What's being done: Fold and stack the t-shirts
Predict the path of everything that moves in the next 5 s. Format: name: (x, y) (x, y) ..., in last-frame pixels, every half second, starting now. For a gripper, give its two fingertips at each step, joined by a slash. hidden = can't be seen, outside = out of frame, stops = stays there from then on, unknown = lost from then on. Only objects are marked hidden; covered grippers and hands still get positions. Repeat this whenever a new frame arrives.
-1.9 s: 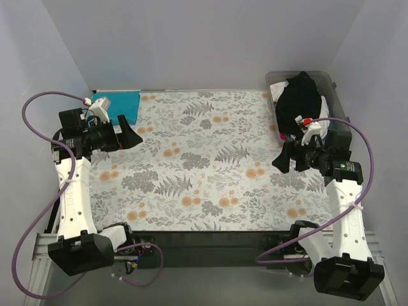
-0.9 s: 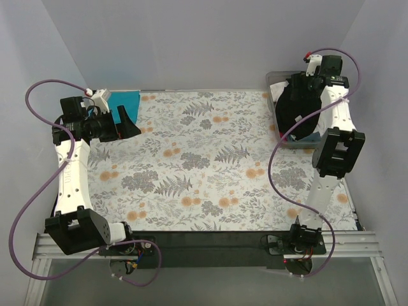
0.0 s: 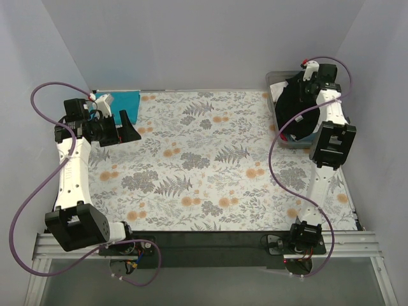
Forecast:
black t-shirt: (298, 106) (302, 87) (304, 56) (281, 61) (213, 119) (201, 175) (200, 178) (200, 178) (200, 176) (200, 161) (176, 162)
robot's left gripper: (122, 140)/(141, 136) (123, 139)/(142, 135) (124, 136)/(142, 132) (125, 138)/(143, 134) (125, 138)/(143, 134) (129, 140)/(146, 140) (158, 185)/(170, 197) (201, 186)/(204, 207) (219, 206)/(221, 219) (185, 116)/(186, 116) (130, 184)/(131, 183)
robot's right gripper: (298, 97)/(298, 97) (314, 49)/(314, 49) (331, 1)/(331, 1) outside (221, 75)/(225, 67) (220, 137)/(232, 120) (234, 185)/(243, 171) (245, 184)/(255, 179) (255, 170)/(265, 168) (256, 163)/(266, 160) (236, 172)/(244, 167)

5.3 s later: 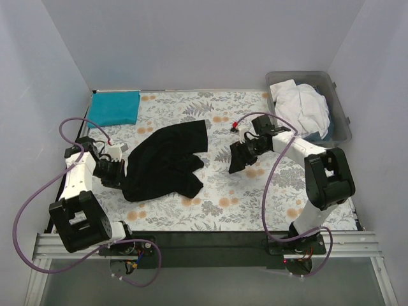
black t-shirt: (164, 162) (164, 162) (163, 163) (173, 171) (179, 179) (185, 187) (185, 187) (183, 188) (178, 189) stops
robot's left gripper: (128, 189)/(129, 189) (125, 185)/(126, 186) (123, 179)/(124, 179) (122, 193)/(123, 193) (116, 207)/(118, 208) (150, 148)/(160, 155) (159, 157)/(165, 160) (131, 179)/(132, 179) (120, 188)/(121, 188) (121, 185)/(122, 185) (122, 185)/(123, 185)
robot's right gripper: (229, 172)/(236, 167) (194, 168)/(203, 160) (191, 179)/(198, 172) (221, 175)/(221, 175) (254, 188)/(254, 188) (256, 189)/(260, 183) (257, 195)/(262, 188) (262, 197)/(262, 197) (258, 190)/(260, 185) (218, 148)/(222, 143) (204, 155)/(209, 149)

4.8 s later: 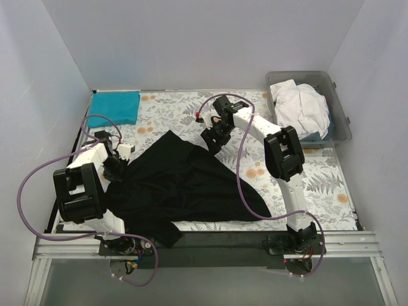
black t-shirt: (178, 189) (178, 189) (186, 192) (190, 194) (190, 194) (190, 194) (190, 194) (190, 194) (190, 193) (188, 185) (174, 135)
robot's left gripper: (121, 185)/(122, 185) (122, 185)/(123, 185) (118, 192)/(119, 192) (115, 192)/(119, 193) (118, 159)/(127, 161) (139, 148)/(147, 148) (149, 138)/(158, 140) (155, 137)/(163, 139) (159, 136)/(164, 138) (139, 119)/(140, 119) (81, 61)/(83, 61)
robot's right gripper: (211, 156)/(217, 149) (207, 154)/(207, 154) (246, 169)/(246, 169) (253, 167)/(258, 162) (242, 148)/(248, 143) (239, 149)/(242, 145) (239, 150)/(239, 150) (241, 147)/(241, 147) (243, 146)/(243, 146) (254, 129)/(254, 129) (274, 86)/(274, 86)

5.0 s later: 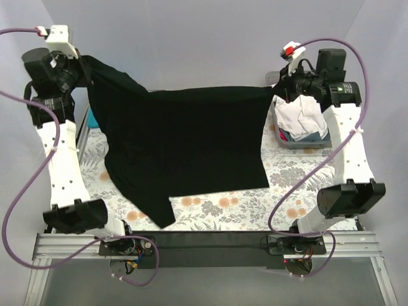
black t-shirt: (175, 140) (170, 111) (172, 141) (181, 158) (191, 175) (191, 171) (191, 172) (191, 179) (193, 184) stops
robot's left gripper: (87, 66)/(89, 66) (21, 43)/(24, 42) outside (85, 99)/(87, 99) (114, 108)/(115, 108) (116, 100)/(117, 100) (116, 114)/(117, 114) (125, 145)/(126, 145) (134, 173)/(139, 175) (130, 164)/(139, 166) (128, 167)/(135, 167)
robot's right gripper: (271, 90)/(271, 90) (327, 60)/(327, 60) (370, 44)/(370, 44) (273, 90)/(273, 90) (253, 100)/(253, 100) (253, 95)/(253, 95) (251, 98)/(251, 98) (254, 107)/(254, 107) (257, 118)/(257, 116) (251, 119)/(256, 111) (246, 137)/(248, 133)

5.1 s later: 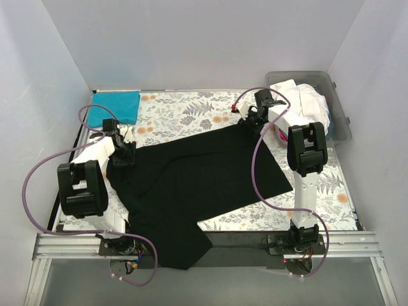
black t-shirt: (194, 184) (186, 177) (182, 170) stops
robot's left gripper: (128, 168)/(135, 167) (128, 149)/(133, 149) (131, 130)/(140, 130) (143, 135)/(151, 135) (146, 137)/(155, 137) (146, 138)/(155, 139) (146, 133)/(155, 134) (149, 136)/(155, 137) (150, 134)/(154, 135) (152, 135)/(152, 135) (157, 140)/(158, 140)
robot's right gripper: (246, 137)/(249, 133) (249, 142)/(251, 138) (248, 137)/(252, 132) (247, 139)/(251, 136) (249, 146)/(252, 143) (249, 146)/(252, 143) (250, 147)/(252, 144) stops

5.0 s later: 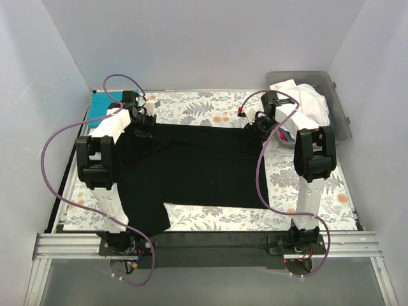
robot's left gripper: (157, 140)/(158, 141) (156, 150)/(162, 151) (127, 142)/(136, 141) (128, 167)/(137, 164) (124, 165)/(133, 162) (126, 161)/(132, 158) (127, 165)/(133, 162) (128, 170)/(134, 167) (127, 172)/(134, 168) (125, 172)/(131, 168) (126, 171)/(131, 168)
robot's right gripper: (253, 147)/(255, 145) (253, 147)/(255, 144) (252, 151)/(256, 148) (255, 157)/(257, 153) (249, 155)/(251, 152) (198, 142)/(201, 140) (165, 162)/(170, 162) (164, 165)/(170, 165) (161, 164)/(167, 164) (163, 164)/(163, 164) (162, 163)/(162, 163)

